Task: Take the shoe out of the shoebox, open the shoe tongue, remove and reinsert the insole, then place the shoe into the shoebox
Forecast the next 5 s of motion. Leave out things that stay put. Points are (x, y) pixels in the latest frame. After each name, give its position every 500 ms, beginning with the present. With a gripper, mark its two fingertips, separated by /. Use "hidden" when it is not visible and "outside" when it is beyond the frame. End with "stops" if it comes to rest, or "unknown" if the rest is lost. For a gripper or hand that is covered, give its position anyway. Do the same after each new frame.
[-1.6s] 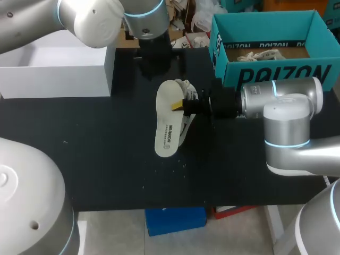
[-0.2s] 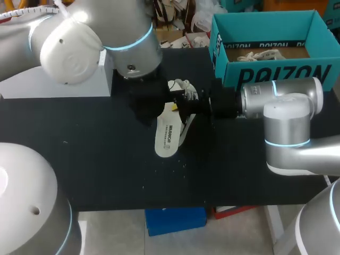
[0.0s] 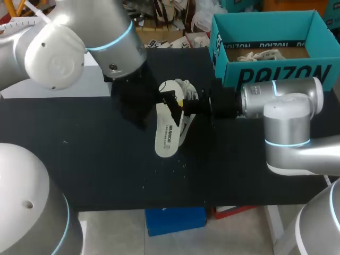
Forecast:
white insole: (169, 118) (169, 118) (169, 118) (169, 118) (169, 118) (169, 118) (169, 118) (170, 118) (168, 122) (160, 133) (154, 141)
robot's left gripper: (180, 125)/(150, 129) (166, 123)/(143, 131) (162, 122)/(146, 135) (157, 120)/(145, 133) (157, 117)/(150, 127) (166, 115)/(164, 120) (170, 116)/(170, 119) (171, 118)/(171, 119) (171, 121)/(171, 121) (160, 133)/(160, 134) (155, 141)/(154, 142)
robot's right gripper: (171, 109)/(171, 109) (171, 109)/(171, 109) (171, 109)/(171, 109) (171, 109)/(171, 109) (171, 109)/(171, 109) (171, 109)/(171, 109) (171, 109)/(171, 109) (171, 109)/(172, 109) (174, 104)/(177, 112) (184, 105)/(194, 123) (193, 112)/(208, 124)

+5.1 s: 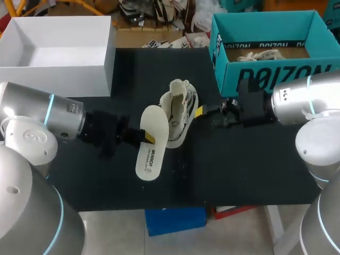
white insole: (152, 142) (154, 143) (155, 145) (155, 149) (153, 153) (151, 152) (150, 148) (153, 138) (158, 131) (164, 126) (169, 121)
robot's left gripper: (154, 142)/(153, 143) (156, 142)/(155, 143) (157, 145)/(156, 146) (159, 148)/(158, 149) (159, 156)/(158, 156) (155, 146)/(154, 147) (153, 149)/(152, 149) (153, 140)/(152, 140) (160, 132)/(159, 133) (166, 127)/(165, 128) (171, 121)/(170, 121)
robot's right gripper: (195, 114)/(211, 124) (201, 117)/(218, 120) (203, 129)/(224, 120) (210, 142)/(235, 133) (218, 148)/(245, 139) stops

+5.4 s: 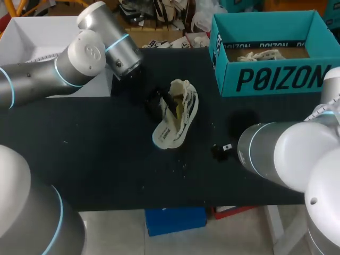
white insole: (171, 122) (173, 119) (175, 117) (176, 115) (176, 113) (177, 114) stops
robot's left gripper: (178, 118)/(167, 124) (171, 132)/(163, 135) (170, 130)/(169, 131) (171, 126)/(169, 127) (175, 120)/(170, 124) (174, 123)/(162, 130) (169, 128)/(169, 128) (173, 129)/(167, 132) (168, 121)/(161, 123) (166, 132)/(166, 132) (170, 130)/(170, 130)

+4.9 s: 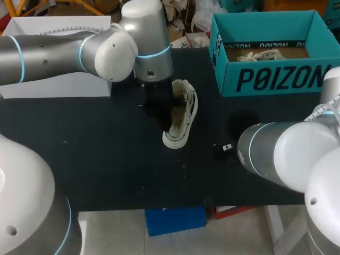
robot's left gripper: (169, 132)/(169, 132) (170, 129)/(170, 129) (170, 133)/(170, 133) (176, 134)/(176, 134) (156, 104)/(156, 104) (153, 80)/(153, 80) (174, 85)/(174, 85) (169, 101)/(169, 101) (163, 83)/(163, 83) (179, 92)/(179, 92) (171, 104)/(171, 104)

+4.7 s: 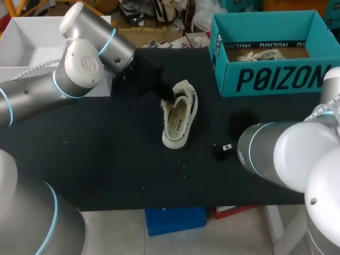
robot's left gripper: (177, 99)/(177, 99) (168, 94)/(168, 94) (178, 95)/(178, 95) (181, 109)/(181, 109) (163, 101)/(163, 101) (151, 95)/(141, 103) (156, 90)/(136, 108) (156, 91)/(136, 108) (142, 93)/(124, 114) (123, 86)/(113, 111) (115, 85)/(109, 111)

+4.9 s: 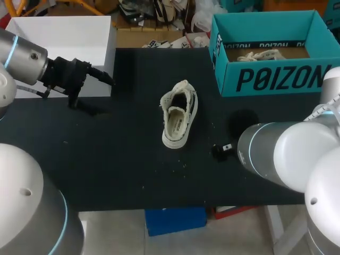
white insole: (179, 115) (179, 115) (179, 115) (179, 115) (179, 115) (179, 115) (179, 115) (179, 115) (179, 115) (177, 114) (187, 105)
canvas sneaker: (180, 114) (180, 114) (180, 114) (180, 114) (180, 114) (180, 114) (180, 114) (180, 114) (180, 114) (177, 112) (184, 102)
robot's left gripper: (115, 85)/(109, 110) (106, 81)/(104, 105) (106, 79)/(103, 102) stops
robot's right gripper: (217, 148)/(246, 139) (217, 148)/(246, 139) (224, 140)/(252, 128) (211, 131)/(232, 109) (192, 125)/(216, 108) (188, 105)/(210, 95) (183, 100)/(201, 95) (185, 105)/(200, 102) (188, 112)/(200, 110) (189, 114)/(193, 113) (187, 96)/(188, 96)

